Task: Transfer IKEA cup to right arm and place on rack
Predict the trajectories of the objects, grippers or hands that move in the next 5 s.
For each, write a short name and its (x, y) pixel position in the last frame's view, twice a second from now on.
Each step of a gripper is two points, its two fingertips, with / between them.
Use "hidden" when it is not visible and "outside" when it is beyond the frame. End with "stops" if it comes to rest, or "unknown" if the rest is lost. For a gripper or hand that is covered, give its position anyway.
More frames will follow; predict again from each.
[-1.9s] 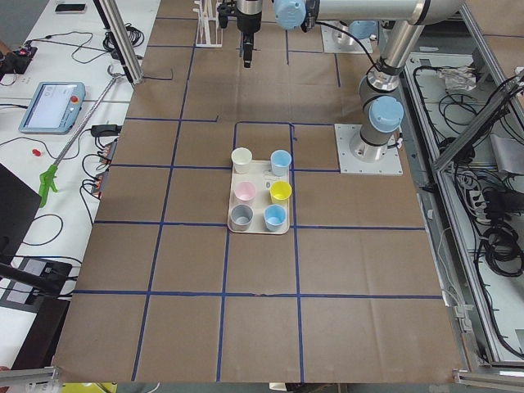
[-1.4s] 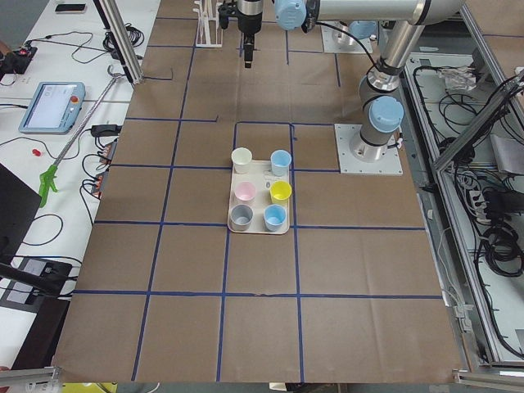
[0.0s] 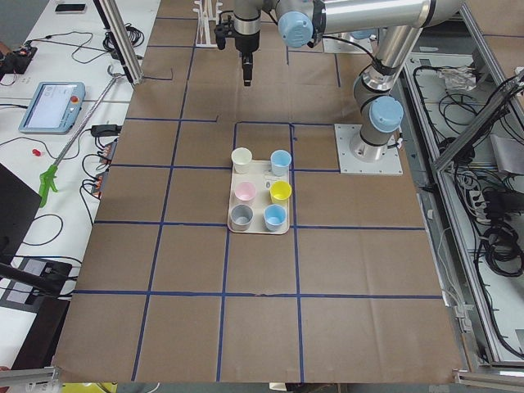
cream cup: (242, 160) (242, 160) (242, 160) (242, 160) (242, 160) (242, 161) (243, 161) (244, 161) (241, 150) (237, 129) (232, 107)
robot's left gripper: (247, 86)/(247, 69) (253, 122)/(252, 102) (252, 141)/(251, 121) (239, 149)/(240, 131) (238, 160)/(239, 141) (246, 161)/(247, 143) (246, 161)/(247, 144) (246, 157)/(246, 155) (244, 143)/(244, 143) (243, 109)/(243, 108) (239, 94)/(239, 94)

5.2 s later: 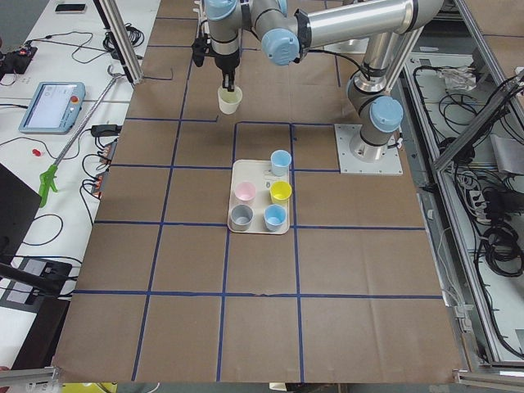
cream cup: (230, 100) (213, 73) (202, 53) (209, 49) (215, 44) (219, 41) stops
robot's left gripper: (233, 92)/(233, 91) (210, 66)/(210, 65) (210, 46)/(211, 45) (216, 43)/(216, 42) (222, 37)/(222, 37) (228, 37)/(229, 36) stops
robot's right gripper: (246, 3)/outside (235, 4)/(239, 6) outside/(235, 11) outside/(233, 17) (224, 8)/(235, 25) (221, 14)/(232, 31) (219, 22)/(230, 37) (221, 26)/(232, 41) (219, 27)/(230, 41) (215, 28)/(226, 43) (212, 32)/(224, 46)

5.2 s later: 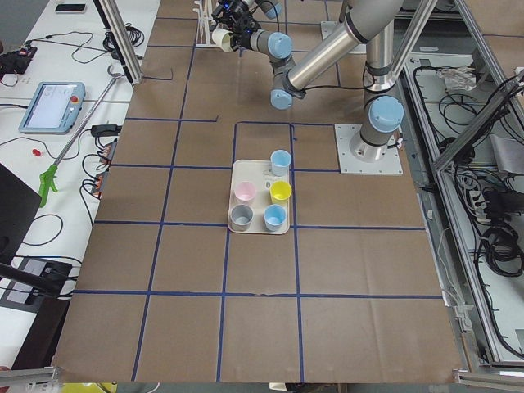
cream cup: (223, 39) (223, 39) (223, 39) (223, 39) (223, 39) (219, 34) (214, 26) (210, 19) hidden hidden hidden
robot's left gripper: (230, 35)/(231, 34) (230, 35)/(231, 34) (230, 34)/(231, 34) (230, 34)/(231, 34) (230, 34)/(231, 33) (227, 39)/(235, 28) (227, 46)/(239, 29) (225, 57)/(235, 38) (218, 60)/(226, 39) (225, 63)/(226, 41) (244, 65)/(243, 47)
robot's right gripper: (212, 33)/(224, 47) (214, 37)/(227, 50) (214, 35)/(226, 49) (215, 36)/(226, 49) (215, 38)/(225, 48) (215, 38)/(225, 48) (212, 34)/(221, 44) (199, 15)/(207, 26) (193, 5)/(198, 12) outside outside

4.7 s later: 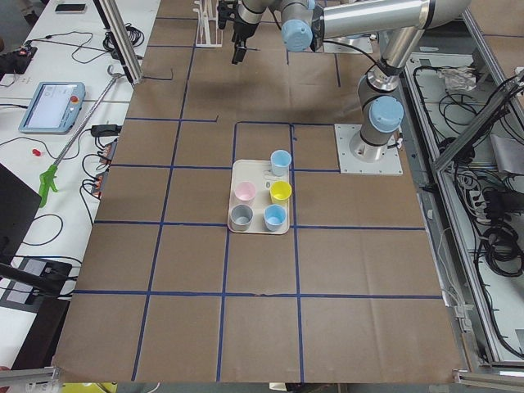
cream cup: hidden hidden hidden hidden (192, 5) (194, 12) (195, 15) stops
robot's left gripper: (233, 63)/(233, 43) (250, 67)/(249, 50) (252, 67)/(251, 51) (251, 72)/(252, 56) (257, 99)/(258, 81) (275, 127)/(275, 107) (291, 140)/(291, 120) (290, 149)/(290, 129) (287, 157)/(287, 139) (284, 161)/(284, 143) (284, 164)/(284, 146)
robot's right gripper: outside outside outside outside (188, 3)/outside (189, 5)/outside (190, 6)/outside outside outside outside outside

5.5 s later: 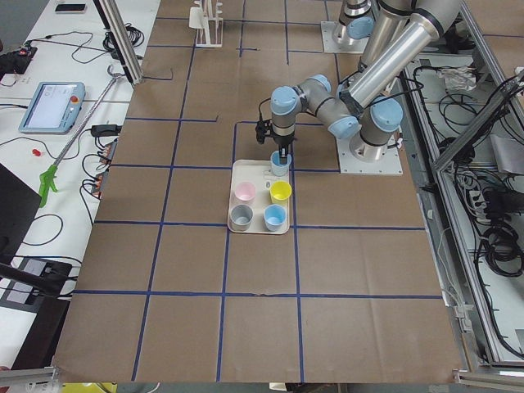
light blue cup: (281, 163) (277, 162) (268, 146) (253, 121) (237, 102) (215, 81) (192, 59) (198, 53) (206, 48) (212, 43) (212, 41)
robot's left gripper: (284, 163)/(284, 148) (281, 157)/(281, 155) (269, 144)/(269, 143) (258, 107)/(258, 107) (236, 97)/(236, 96) (207, 73)/(207, 73) (198, 54)/(198, 53) (211, 48)/(211, 48) (218, 48)/(219, 48) (220, 37)/(221, 36) (223, 33)/(223, 32)
robot's right gripper: outside outside/(210, 10) outside/(218, 15) outside/(218, 12) outside/(219, 13) outside/(219, 14) outside/(219, 17) (213, 1)/(223, 22) (212, 2)/(222, 22) (209, 10)/(220, 28) (209, 13)/(220, 31)

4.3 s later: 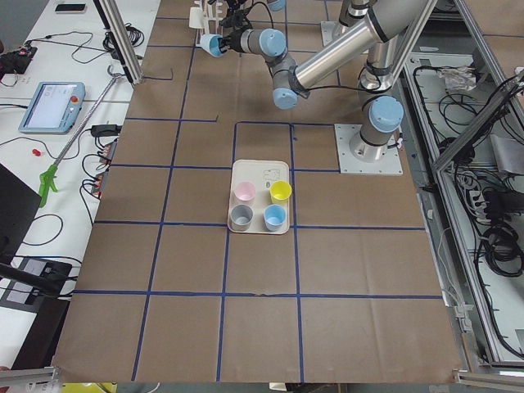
robot's left gripper: (220, 41)/(220, 41) (222, 33)/(222, 33) (223, 32)/(223, 32) stops
robot's right gripper: (210, 6)/(220, 25) (209, 12)/(220, 30) (209, 17)/(220, 35) (210, 20)/(221, 37) (211, 23)/(222, 40) (208, 26)/(220, 43) (206, 26)/(218, 43) (205, 29)/(218, 46) (206, 29)/(218, 46) stops

